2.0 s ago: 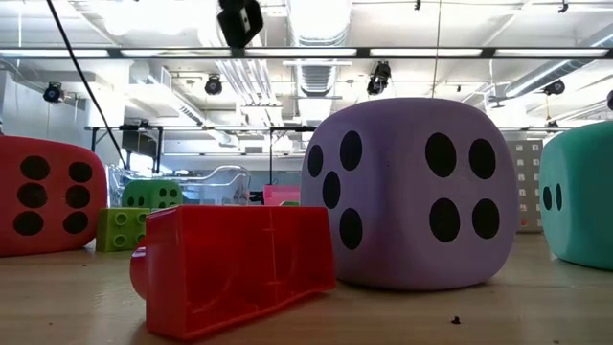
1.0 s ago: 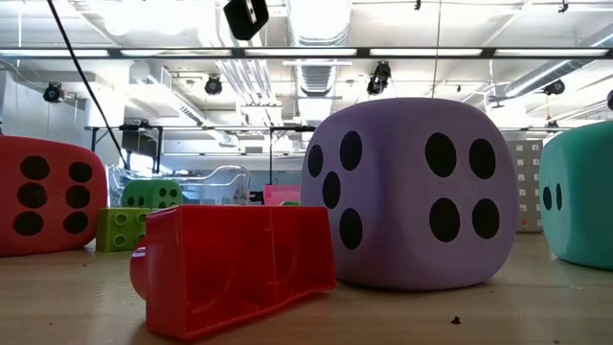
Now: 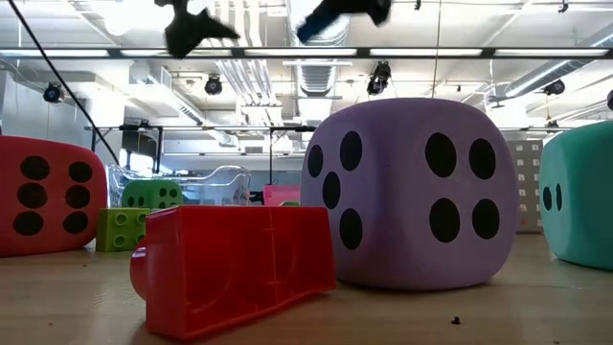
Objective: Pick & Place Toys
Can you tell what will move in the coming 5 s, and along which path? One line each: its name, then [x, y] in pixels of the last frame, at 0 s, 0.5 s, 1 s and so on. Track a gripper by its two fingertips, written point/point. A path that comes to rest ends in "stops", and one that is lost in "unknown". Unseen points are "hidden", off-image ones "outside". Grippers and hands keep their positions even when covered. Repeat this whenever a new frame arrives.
robot's left gripper: [238, 41]/[242, 1] [191, 98]/[204, 82] [178, 120]/[192, 112] [177, 125]/[190, 118] [178, 124]/[192, 117] [178, 124]/[191, 117] [178, 124]/[191, 117] [178, 124]/[191, 117] [181, 122]/[195, 114] [181, 122]/[195, 114] [191, 109]/[200, 99]
robot's right gripper: [318, 17]/[318, 18] [411, 103]/[412, 103] [443, 150]/[444, 150] [439, 177]/[439, 177] [438, 192]/[439, 192] [438, 194]/[438, 194] [438, 193]/[439, 193] [435, 194]/[443, 193] [437, 181]/[447, 180] [437, 142]/[450, 146] [398, 88]/[403, 98]

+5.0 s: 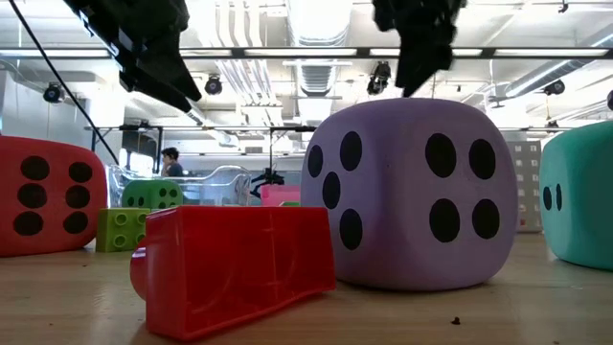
robot's right gripper: [398, 88]/[403, 98] [411, 150]/[397, 153] [388, 162]/[396, 167] [386, 155]/[408, 161] [380, 151]/[410, 155] [396, 169]/[426, 171] [401, 188]/[456, 187] [377, 187]/[435, 190] [389, 205]/[448, 209] [382, 216]/[440, 222] [378, 235]/[435, 231]

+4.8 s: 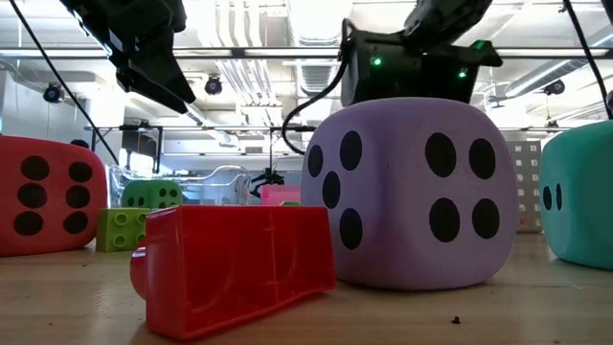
robot's right gripper: [379, 232]/[436, 231] [379, 234]/[436, 229] [384, 235]/[429, 231] [371, 221]/[415, 218] [338, 138]/[376, 145] [340, 131]/[369, 135] [327, 174]/[353, 175] [317, 206]/[343, 205] stops

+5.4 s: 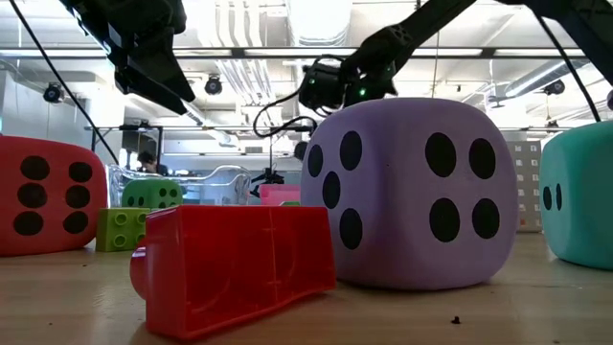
green toy block: [299, 219] [299, 219] [299, 219] [299, 219] [299, 219] [299, 219] hidden hidden hidden [392, 93] hidden
robot's left gripper: [186, 112]/[194, 100] [191, 109]/[200, 95] [210, 83]/[211, 68] [214, 55]/[206, 33] [198, 45]/[184, 16] stops
robot's right gripper: [318, 203]/[350, 203] [325, 151]/[355, 157] [301, 161]/[353, 175] [274, 185]/[331, 196] [273, 192]/[333, 204] [266, 219]/[327, 225] [283, 222]/[318, 226] [307, 226]/[324, 226] [331, 182]/[345, 182] [373, 98]/[383, 98] [422, 93]/[432, 92]

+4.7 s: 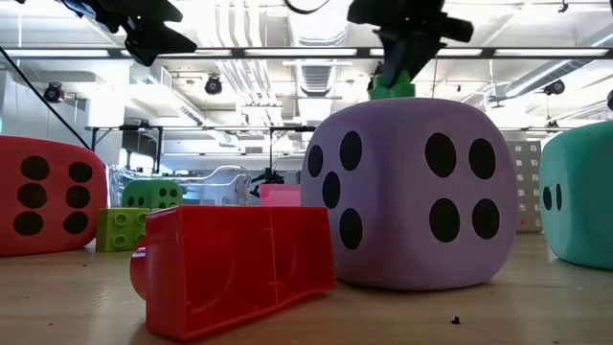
robot's left gripper: [196, 48]/[183, 19] [196, 48]/[183, 19] [196, 48]/[184, 19] [197, 48]/[184, 19] [197, 48]/[184, 19] [197, 48]/[184, 19] [197, 48]/[184, 19] [196, 48]/[184, 19] [197, 52]/[189, 24] [204, 67]/[201, 41] [131, 130]/[137, 118]
robot's right gripper: [393, 86]/[402, 86] [447, 111]/[456, 110] [459, 155]/[469, 155] [463, 173]/[473, 171] [467, 187]/[476, 184] [468, 184]/[476, 182] [462, 186]/[482, 179] [459, 186]/[486, 178] [445, 169]/[472, 164] [425, 134]/[447, 136] [406, 132]/[427, 137]

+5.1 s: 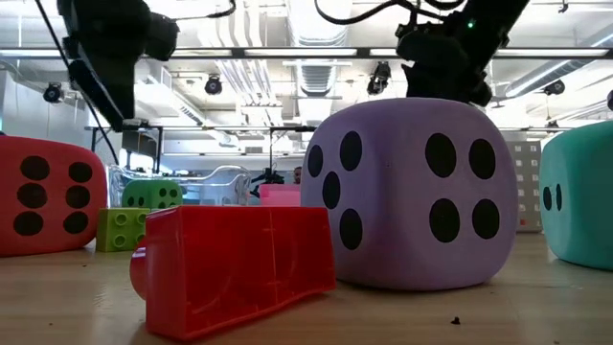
robot's left gripper: [120, 132]/[129, 119] [51, 144]/[66, 119] [30, 146]/[40, 114] [34, 156]/[43, 120] [37, 164]/[52, 119] [38, 153]/[53, 111] [27, 161]/[40, 130] [32, 167]/[47, 135] [41, 171]/[61, 141] [26, 188]/[45, 145] [22, 196]/[32, 169]
robot's right gripper: [401, 135]/[421, 140] [402, 148]/[420, 152] [402, 149]/[419, 152] [400, 148]/[417, 151] [400, 147]/[417, 151] [399, 147]/[416, 151] [399, 147]/[416, 151] [399, 147]/[416, 151] [398, 146]/[416, 150] [395, 143]/[412, 149] [393, 142]/[410, 148]

